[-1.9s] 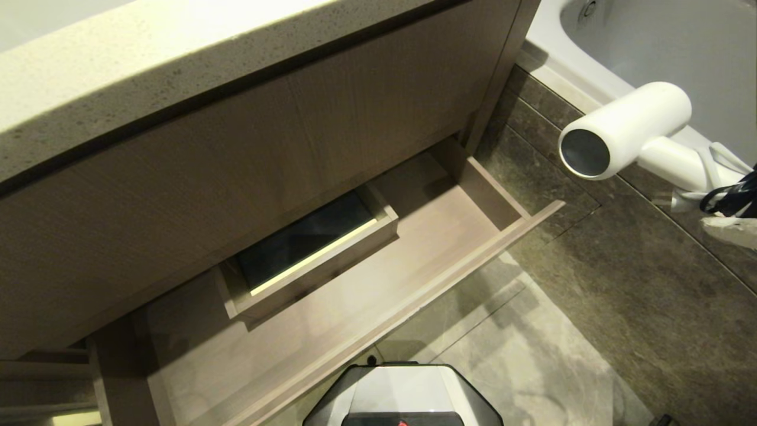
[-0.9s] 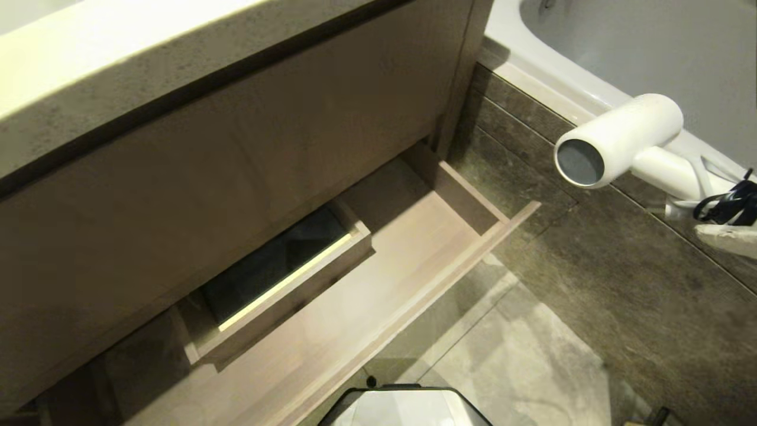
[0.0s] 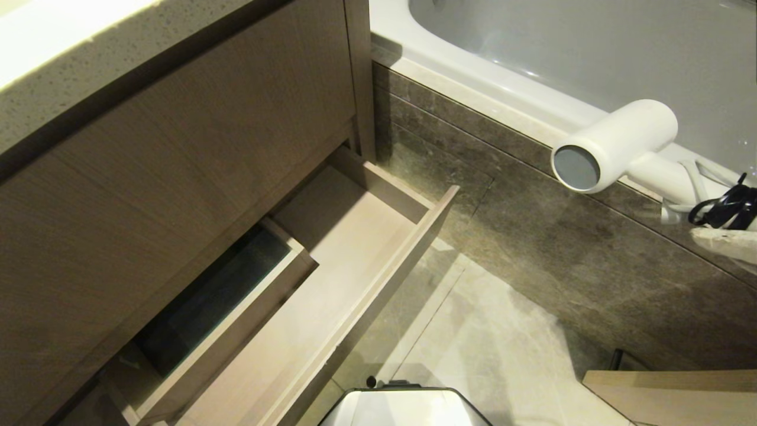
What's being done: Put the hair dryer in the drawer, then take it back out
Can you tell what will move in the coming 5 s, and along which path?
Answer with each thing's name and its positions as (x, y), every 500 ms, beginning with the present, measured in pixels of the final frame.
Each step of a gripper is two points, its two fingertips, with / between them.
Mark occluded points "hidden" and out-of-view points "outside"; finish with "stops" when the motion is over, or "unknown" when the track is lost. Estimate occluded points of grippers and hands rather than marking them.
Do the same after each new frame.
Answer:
white hair dryer: (642, 162) (640, 167) (643, 168) (643, 171) (643, 182) (642, 203) (640, 245) (639, 286) (624, 274) (606, 259) (588, 248)
wooden drawer: (270, 316) (289, 312) (337, 308) (409, 308) (424, 306) (432, 304) stops
robot's right gripper: (686, 230)/(716, 204) (686, 232)/(717, 207) (686, 234)/(716, 209) (687, 237)/(717, 211) (688, 246)/(717, 221) (689, 257)/(718, 231) (694, 309)/(721, 286) (675, 327)/(702, 312) (641, 299)/(667, 290) (610, 277)/(632, 269) (589, 263)/(608, 256)

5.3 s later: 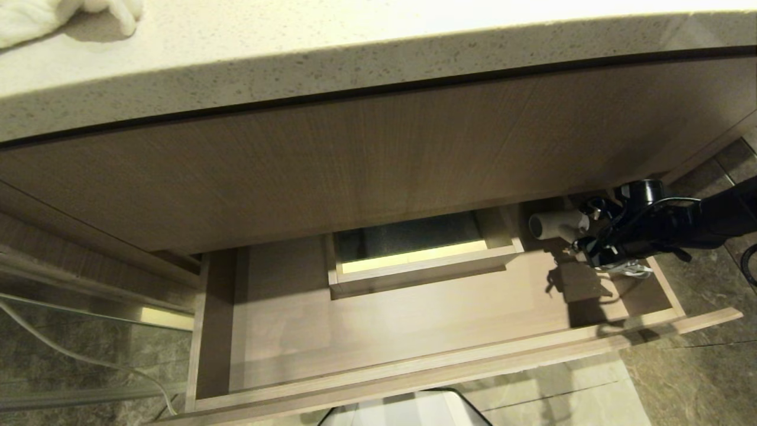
white hair dryer: (580, 239) (572, 251) (570, 252) (570, 252) (570, 252) (570, 251) (562, 233) hidden hidden hidden hidden
wooden drawer: (432, 304) (432, 304) (432, 304) (432, 304) (432, 304) (431, 302) (425, 276) (409, 212) stops
robot's right gripper: (579, 255)/(598, 249) (575, 259)/(602, 250) (616, 256)/(655, 244) (726, 386)/(728, 385) (705, 414)/(707, 413) (655, 369)/(657, 368) (630, 293)/(632, 293) (617, 217)/(619, 217) (678, 273)/(680, 273) outside outside

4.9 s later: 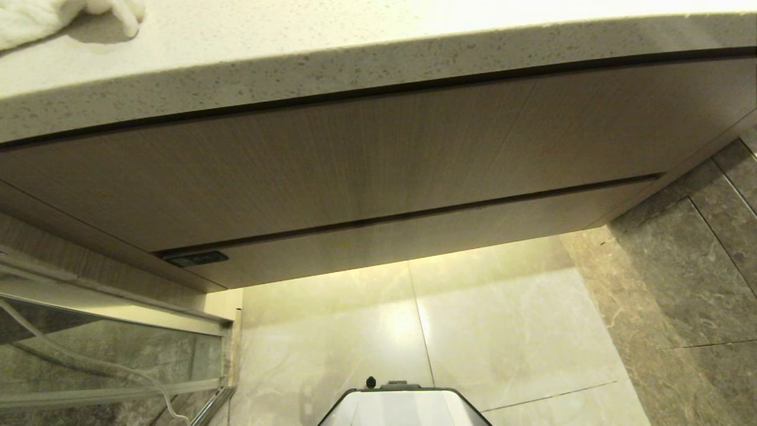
robot's right gripper: (755, 421)/outside outside outside outside outside outside outside (676, 302)/(678, 301) (567, 288)/(568, 287) (524, 297)/(533, 286) (497, 295)/(514, 255)

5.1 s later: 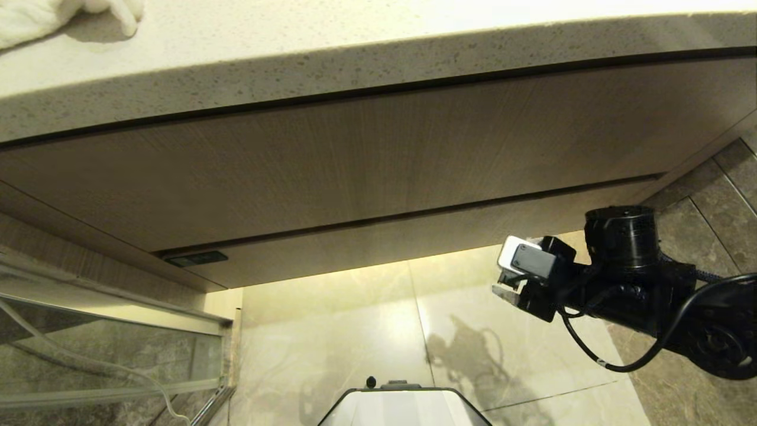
wooden drawer: (408, 208) (408, 208) (408, 208) (408, 208) (408, 208) (408, 208) (408, 208) (408, 208) (412, 226) (416, 246) (418, 253)
robot's right gripper: (494, 291)/(510, 248) (494, 294)/(502, 239) (485, 284)/(495, 231) (475, 274)/(488, 222) (469, 261)/(484, 211) (467, 253)/(483, 205) (472, 253)/(488, 209) (479, 258)/(495, 214) (492, 278)/(507, 232) (498, 288)/(510, 240) (528, 295)/(538, 237)

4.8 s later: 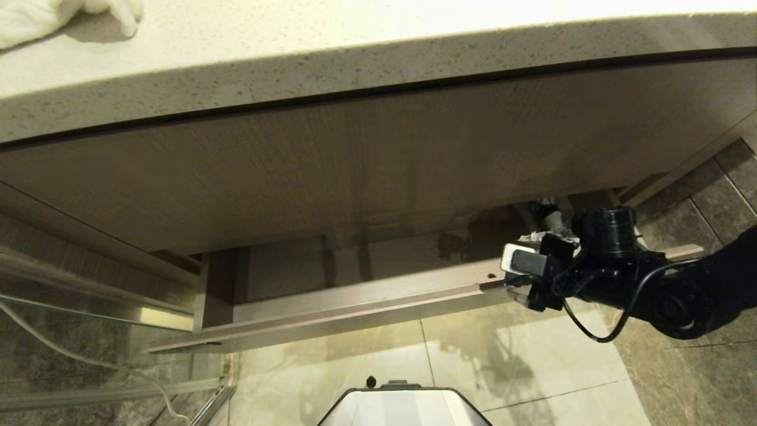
white hair dryer: (548, 205) (547, 201) (548, 204) (549, 207) (555, 219) (562, 232) (565, 237) (565, 237) (565, 237) (566, 237) (576, 241)
wooden drawer: (419, 256) (417, 248) (418, 253) (420, 259) (423, 274) (429, 294) (432, 304) stops
robot's right gripper: (509, 291)/(521, 239) (580, 313)/(586, 246) (649, 262)/(657, 254) (657, 281)/(658, 281) (624, 267)/(629, 267) (602, 253)/(641, 254) (577, 254)/(621, 260) (559, 249)/(602, 256) (547, 243)/(587, 248) (551, 248)/(583, 251) (561, 250)/(581, 251)

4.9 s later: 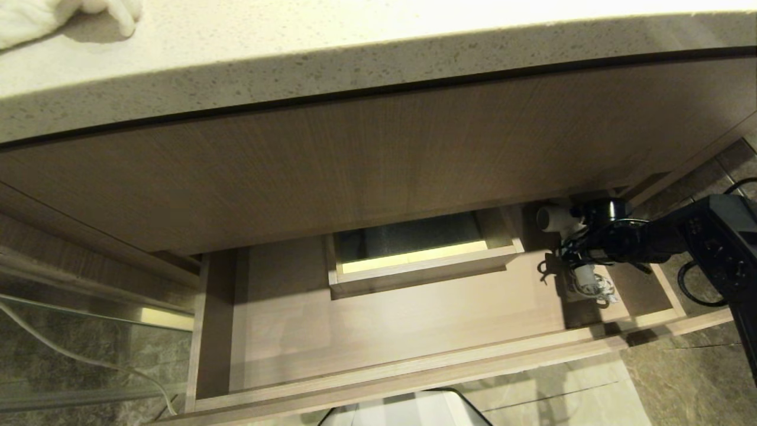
white hair dryer: (575, 241) (585, 241) (596, 241) (615, 242) (644, 240) (690, 228) (731, 223) (753, 227) (755, 211) (752, 138) (717, 98)
wooden drawer: (432, 304) (432, 304) (432, 304) (432, 304) (432, 304) (432, 304) (431, 304) (429, 306) (426, 312) (423, 315) (421, 317)
robot's right gripper: (560, 250)/(580, 251) (570, 242)/(590, 243) (580, 239)/(600, 240) (593, 244)/(615, 244) (616, 246)/(641, 245) (651, 251)/(680, 246) (731, 264)/outside outside outside outside (719, 134)/outside

